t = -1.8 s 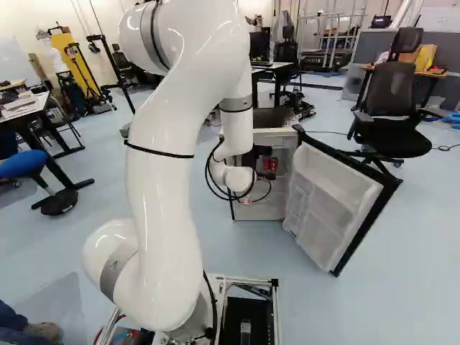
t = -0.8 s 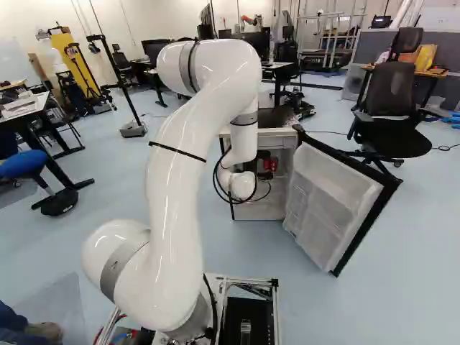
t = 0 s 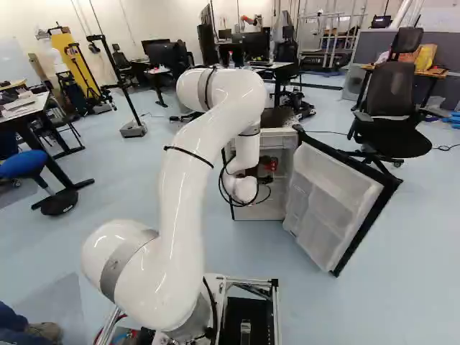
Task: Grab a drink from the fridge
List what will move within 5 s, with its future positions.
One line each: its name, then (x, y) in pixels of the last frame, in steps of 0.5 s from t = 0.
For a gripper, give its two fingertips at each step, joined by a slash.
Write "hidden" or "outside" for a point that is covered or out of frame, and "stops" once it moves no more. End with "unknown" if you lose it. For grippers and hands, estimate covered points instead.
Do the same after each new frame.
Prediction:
gripper: (247, 172)/(275, 172) (249, 171)/(276, 171) (252, 169)/(278, 169) (255, 168)/(280, 168) (258, 166)/(282, 166) (260, 165)/(283, 165) stops

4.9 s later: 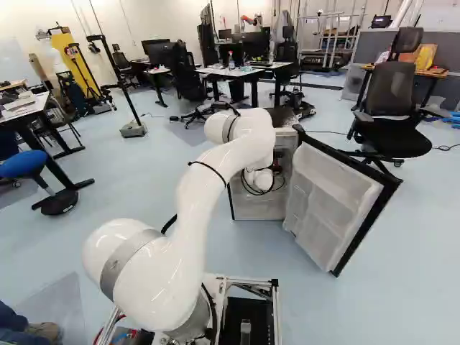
gripper: (262, 165)/(285, 165) (263, 165)/(285, 165) (264, 164)/(285, 164) (264, 164)/(285, 164) (264, 164)/(285, 164) (266, 164)/(283, 164) (268, 164)/(280, 164) (270, 164)/(278, 164) (269, 163)/(277, 163) (266, 161)/(275, 161) (263, 160)/(272, 160)

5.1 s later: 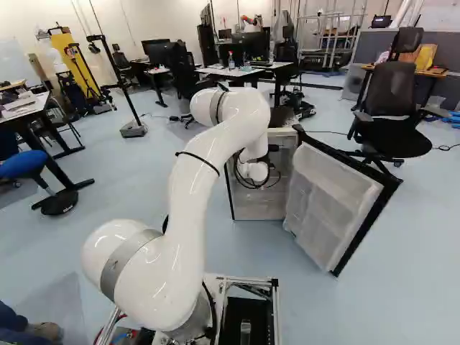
red soda can: hidden (263, 160) (258, 161) (252, 163) (246, 165) (242, 166) (241, 161) (243, 153) (245, 142) (247, 132) (249, 122)
gripper: (262, 160)/(271, 160) (259, 161)/(267, 161) (254, 162)/(263, 162) (247, 164)/(257, 164) (241, 166)/(251, 166) (237, 167)/(248, 167) (236, 162)/(247, 162) (237, 153)/(249, 153) (239, 143)/(251, 143) (241, 133)/(254, 133) (244, 124)/(256, 124)

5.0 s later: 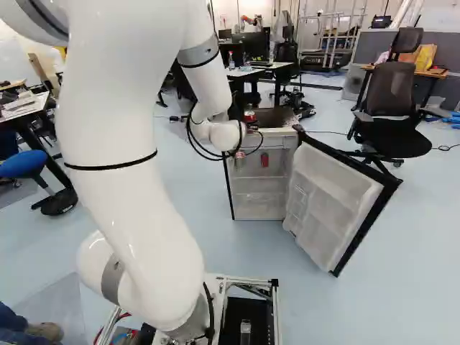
red soda can: (249, 122) (252, 118) (256, 114) (258, 114) (260, 114) (261, 115) (261, 115) (261, 115) hidden hidden hidden
gripper: (244, 124)/(256, 124) (247, 119)/(258, 119) (250, 114)/(262, 114) (253, 114)/(264, 114) (255, 114)/(265, 114) (255, 115)/(267, 115) (252, 115)/(270, 115) (248, 116)/(277, 116) (250, 120)/(280, 120) (252, 124)/(284, 125) (256, 128)/(289, 131)

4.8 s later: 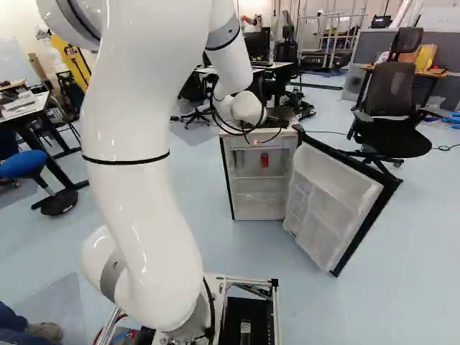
gripper: (253, 127)/(286, 127) (261, 131)/(294, 136) (269, 136)/(302, 145) (280, 135)/(314, 145) (292, 130)/(328, 140) (304, 129)/(340, 139) (315, 130)/(351, 141) (323, 132)/(359, 144) (329, 135)/(367, 146) (336, 137)/(374, 149) (339, 143)/(376, 157)

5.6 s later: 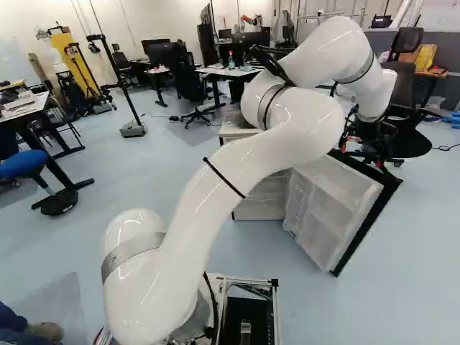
mini fridge door: (334, 203) (329, 206) (323, 208) (317, 209) (311, 209) (304, 209) (291, 207) (281, 205) (276, 203) (273, 200) (270, 198)
gripper: (342, 152)/(378, 167) (337, 155)/(372, 171) (332, 158)/(367, 175) (327, 161)/(362, 178) (323, 162)/(357, 179) (318, 164)/(351, 180) (311, 166)/(344, 182) (303, 168)/(335, 183) (295, 170)/(326, 185) (287, 172)/(317, 186) (280, 173)/(310, 186)

